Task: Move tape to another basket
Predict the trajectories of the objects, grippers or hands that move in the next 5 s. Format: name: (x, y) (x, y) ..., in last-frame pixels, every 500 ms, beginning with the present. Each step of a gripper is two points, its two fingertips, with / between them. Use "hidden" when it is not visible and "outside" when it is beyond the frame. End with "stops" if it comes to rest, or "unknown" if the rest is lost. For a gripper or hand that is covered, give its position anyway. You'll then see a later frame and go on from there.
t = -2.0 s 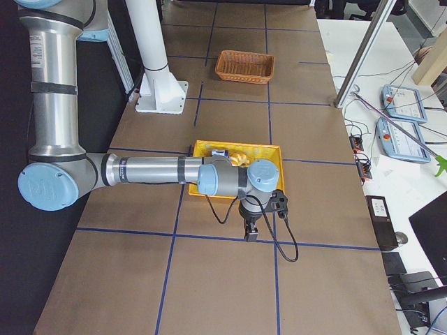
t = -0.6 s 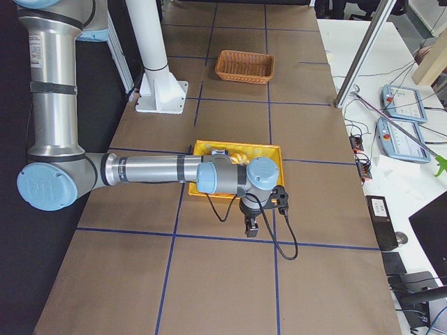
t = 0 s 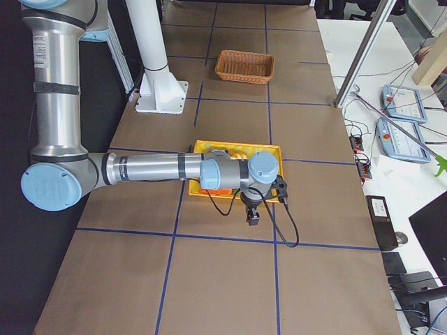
yellow tape roll: hidden hidden hidden (249, 179) (249, 179) (248, 162) (247, 129) (245, 96) (228, 65) (215, 48) (214, 40)
left gripper: (253, 225)/(254, 221) (256, 212)/(257, 207) (259, 199)/(260, 194) (260, 188)/(262, 184) (256, 188)/(260, 186) (251, 171)/(257, 170) (246, 136)/(250, 134) (240, 101)/(243, 99) (226, 71)/(228, 70) (213, 55)/(214, 59) (213, 47)/(213, 51)
right gripper: outside outside outside outside outside outside outside (267, 13)/(268, 11) (255, 25)/(259, 24) (239, 29)/(241, 27) (230, 24)/(232, 26)

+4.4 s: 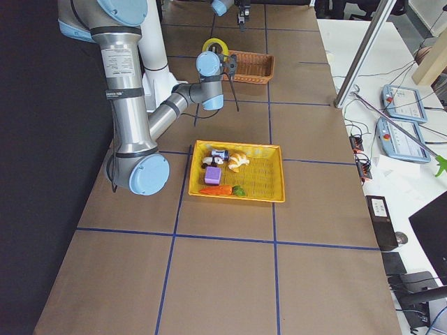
yellow tape roll: (215, 50) (214, 42) (213, 34) (212, 25) (212, 24) (212, 23) (213, 21) (220, 24) (231, 33) (239, 41) (240, 49)
left gripper: (214, 57)/(214, 61) (213, 49)/(213, 53) (212, 41)/(212, 46) (211, 34)/(211, 38) (211, 32)/(211, 37) (212, 31)/(212, 37) (212, 28)/(212, 38) (218, 33)/(218, 45) (229, 45)/(230, 57) (239, 57)/(239, 68) (244, 66)/(244, 77)
right gripper: (241, 30)/(244, 27) (233, 25)/(234, 26) (224, 21)/(225, 25) (216, 16)/(215, 24) (214, 12)/(214, 21) (213, 9)/(213, 17) (214, 7)/(214, 13) (221, 11)/(221, 16) (232, 22)/(233, 26) (241, 32)/(242, 36) (243, 43)/(243, 47)

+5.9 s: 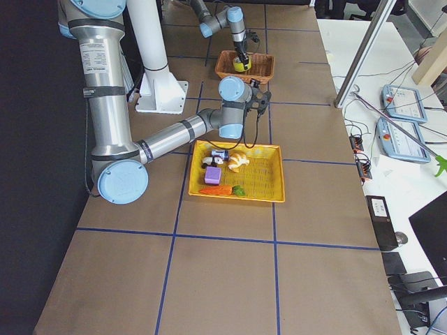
left gripper: (253, 83)/(251, 94) (253, 87)/(252, 98) (253, 91)/(252, 102) (256, 113)/(255, 119) (260, 156)/(262, 150) (257, 195)/(259, 189) (250, 220)/(252, 215) (239, 238)/(241, 233) (232, 245)/(234, 240) (227, 246)/(229, 241) (224, 246)/(226, 242)
right gripper: (247, 64)/(244, 66) (249, 63)/(247, 65) (252, 62)/(249, 64) (258, 46)/(256, 48) (268, 15)/(267, 17) outside outside outside outside outside outside

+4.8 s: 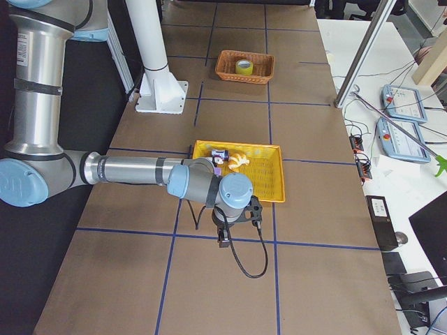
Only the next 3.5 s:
left gripper: (223, 247)/(226, 242) (224, 246)/(226, 241) (224, 244)/(226, 239) (225, 243)/(226, 238) (227, 241)/(227, 236) (228, 240)/(229, 235) (230, 238)/(230, 233) (232, 236)/(232, 231)

